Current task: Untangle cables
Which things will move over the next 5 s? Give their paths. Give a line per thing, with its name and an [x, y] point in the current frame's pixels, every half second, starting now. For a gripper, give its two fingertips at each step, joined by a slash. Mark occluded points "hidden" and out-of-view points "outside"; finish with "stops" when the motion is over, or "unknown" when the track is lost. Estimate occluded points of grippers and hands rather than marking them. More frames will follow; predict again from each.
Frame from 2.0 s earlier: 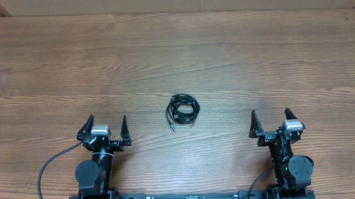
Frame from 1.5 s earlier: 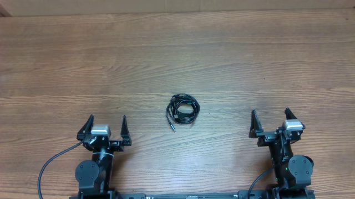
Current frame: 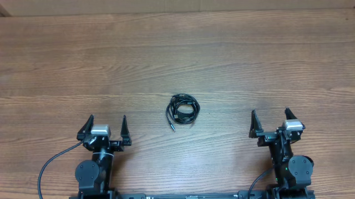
robot's left gripper: [94, 116]/[124, 117] [94, 116]/[124, 117] [94, 116]/[124, 117] [94, 116]/[124, 117] [94, 116]/[124, 117] [118, 110]/[142, 126] [106, 108]/[138, 130] [123, 97]/[147, 99] [147, 115]/[179, 116] [142, 103]/[172, 97] [154, 109]/[172, 106]

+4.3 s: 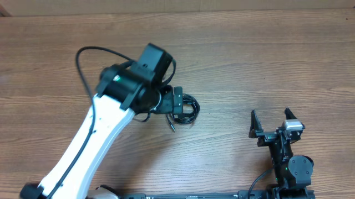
thin black cable: [184, 109] [184, 109] [184, 109] [183, 109] [176, 109] [165, 108] [156, 108] [160, 100] [164, 92] [169, 83] [171, 91]
thick black cable: [183, 110] [183, 110] [183, 110] [181, 110] [174, 110] [164, 110] [155, 109] [159, 102] [163, 94] [167, 86] [171, 89]
robot's left gripper: [146, 106]/[178, 104] [148, 107]/[170, 101] [159, 111]/[171, 109] [166, 113]/[166, 113] [168, 97]/[168, 97] [157, 97]/[170, 96] [147, 97]/[162, 95] [146, 101]/[153, 100] [149, 104]/[149, 104] [163, 79]/[163, 79] [163, 89]/[163, 89]

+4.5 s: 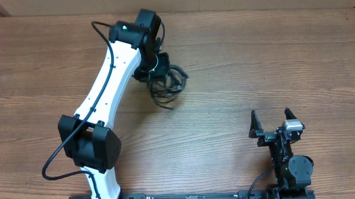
thin black cable: [169, 83] [171, 91] [172, 98] [184, 106] [182, 111] stops
thick black cable: [167, 86] [171, 89] [175, 91] [181, 93] [177, 89] [182, 85] [176, 87] [173, 92] [174, 105] stops
robot's left gripper: [163, 79]/[163, 79] [163, 89]/[163, 89] [160, 90]/[160, 90] [171, 87]/[171, 87] [157, 87]/[157, 87] [187, 71]/[187, 71] [163, 79]/[163, 79] [167, 82]/[167, 82] [152, 85]/[166, 83] [131, 82]/[164, 74] [126, 103]/[160, 100]

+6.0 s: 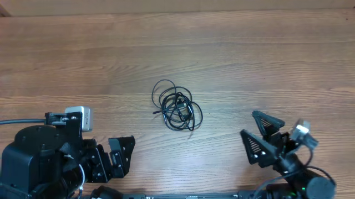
thick black cable: [175, 106] [175, 106] [175, 106] [175, 106] [175, 106] [176, 106] [176, 106] [176, 99] [174, 88] [168, 86] [170, 97]
robot's left gripper: [98, 142]/[134, 139] [99, 135]/[135, 128] [105, 124]/[140, 111] [107, 120]/[142, 107] [104, 119]/[138, 106] [104, 119]/[138, 106] [104, 119]/[138, 106] [104, 119]/[138, 106] [109, 114]/[144, 104] [129, 97]/[161, 101] [148, 84]/[162, 87]
robot's right gripper: [243, 130]/[254, 111] [247, 100]/[268, 95] [211, 106]/[225, 107] [182, 125]/[201, 121] [178, 125]/[191, 121] [181, 121]/[190, 118] [187, 124]/[187, 124] [186, 95]/[186, 95] [176, 83]/[176, 83] [172, 82]/[172, 82] [178, 86]/[178, 86]

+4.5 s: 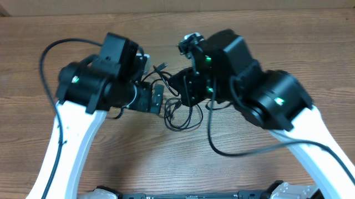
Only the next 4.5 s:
thick black cable: [168, 86] [170, 97] [167, 94] [195, 102] [220, 110] [204, 105] [182, 109] [177, 109] [177, 109] [176, 105]
robot's left gripper: [129, 97]/[161, 101] [148, 84]/[162, 87] [137, 86]/[141, 86] [119, 89]/[126, 88] [128, 88]/[158, 84] [154, 88]/[179, 90] [156, 82]/[180, 84] [151, 81]/[163, 80] [159, 69]/[173, 69] [165, 55]/[180, 58]
robot's right gripper: [172, 82]/[172, 82] [178, 86]/[178, 86] [199, 77]/[199, 77] [239, 65]/[239, 65] [231, 64]/[231, 64] [200, 59]/[200, 59] [174, 61]/[174, 61] [178, 63]/[178, 63] [173, 67]/[173, 67] [165, 72]/[165, 72]

